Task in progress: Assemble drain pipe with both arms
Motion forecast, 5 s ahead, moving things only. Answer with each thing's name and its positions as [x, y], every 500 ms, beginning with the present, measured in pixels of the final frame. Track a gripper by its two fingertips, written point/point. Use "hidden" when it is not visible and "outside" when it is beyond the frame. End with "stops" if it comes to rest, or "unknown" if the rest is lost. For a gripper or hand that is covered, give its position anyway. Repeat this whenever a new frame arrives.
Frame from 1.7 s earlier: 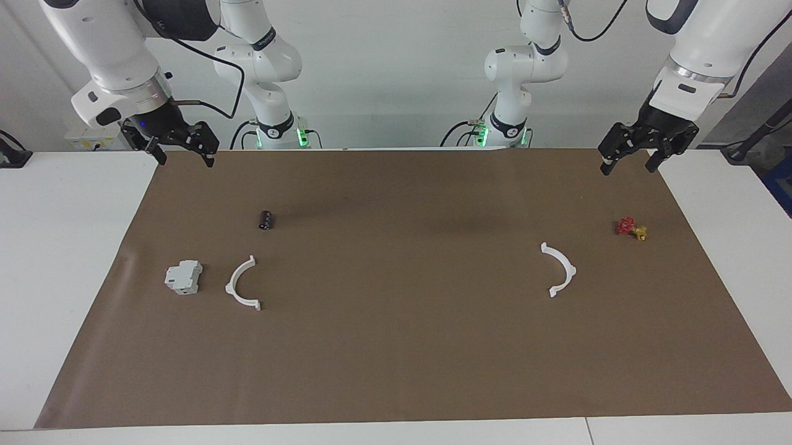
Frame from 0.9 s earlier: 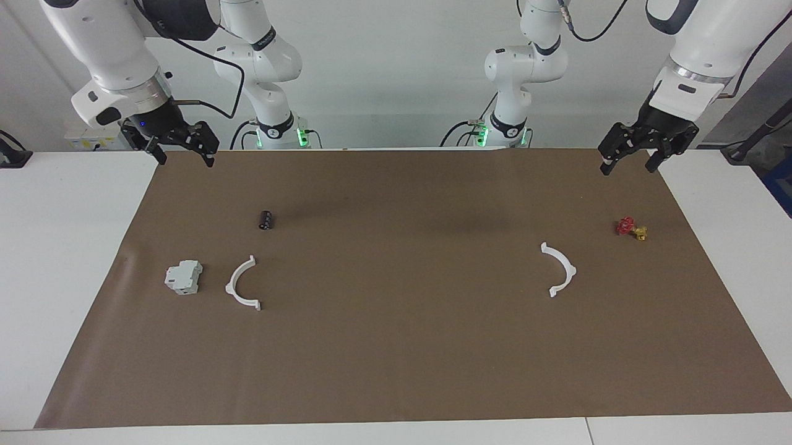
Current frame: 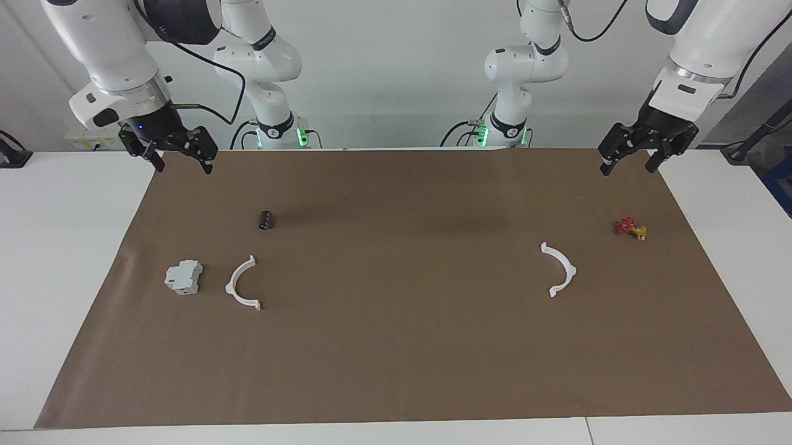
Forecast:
white half-ring pipe clamp: [243, 283] [243, 283] [243, 283] [243, 283] [248, 280] [301, 276] [368, 265] [390, 262] stops
robot's left gripper: [610, 170]/[653, 167] [610, 171]/[652, 168] [610, 171]/[653, 168] [610, 173]/[652, 170] [609, 174]/[651, 171] [609, 175]/[651, 172] [608, 176]/[650, 173] [607, 176]/[649, 173] [607, 176]/[649, 173] [608, 179]/[651, 176] [596, 212]/[635, 208]
robot's right gripper: [162, 168]/[207, 170] [186, 221]/[228, 216] [206, 288]/[242, 273] [218, 299]/[240, 289] [227, 294]/[235, 291] [288, 284]/[296, 282] [358, 272]/[365, 270] [375, 268]/[382, 267] [375, 266]/[382, 265] [363, 266]/[391, 261] [264, 248]/[303, 249]

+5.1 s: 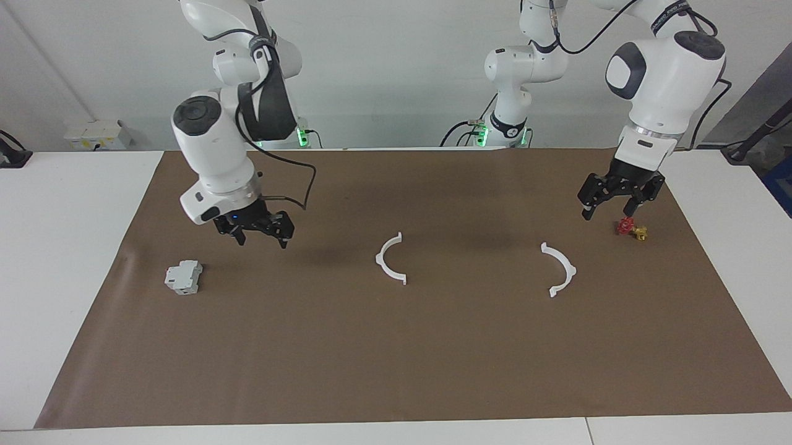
white half-ring pipe clamp: [561, 269] [561, 269] [561, 269] [561, 269] [561, 269] [561, 269] [559, 272] [557, 271] [508, 258] [445, 255] [426, 258]
robot's left gripper: [591, 217]/[630, 213] [576, 243]/[609, 238] [571, 254]/[603, 249] [565, 266]/[596, 261] [562, 270]/[592, 265] [561, 273]/[591, 267] [564, 276]/[582, 272] [569, 275]/[576, 274] [522, 259]/[529, 257] [447, 250]/[454, 249] [434, 262]/[441, 261]
robot's right gripper: [244, 242]/[283, 245] [172, 214]/[213, 218] [141, 165]/[188, 171] [147, 163]/[193, 167] [153, 164]/[198, 168] stops

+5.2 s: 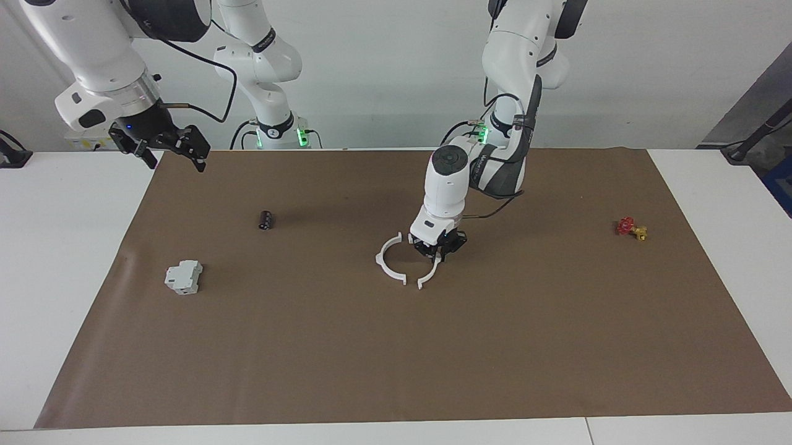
robot's left gripper: [434, 262]/[441, 261] [427, 264]/[434, 263] [428, 264]/[435, 263] [423, 259]/[430, 258] [422, 259]/[429, 258] [414, 258]/[440, 256] [451, 236]/[486, 231] [546, 213]/[586, 209] [602, 200]/[642, 199] [630, 162]/[672, 160] [624, 159]/[668, 159]

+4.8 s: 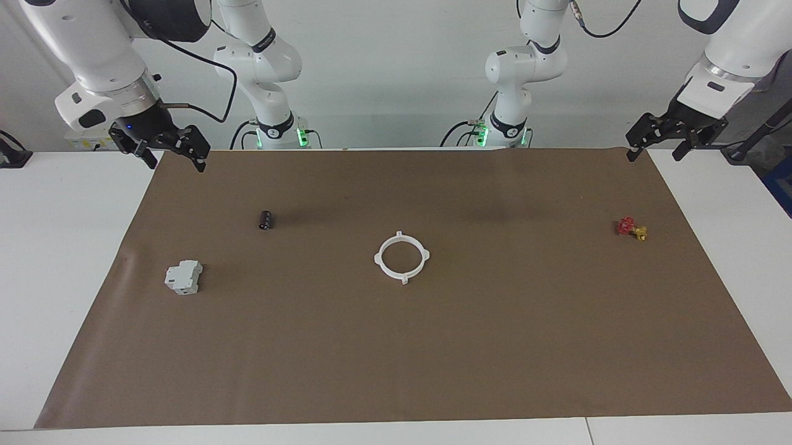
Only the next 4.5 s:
robot's left gripper: [635, 156]/[678, 155] [581, 154]/[627, 158] [582, 151]/[628, 153] [626, 156]/[671, 156] [615, 166]/[657, 165] [588, 168]/[631, 166] stops

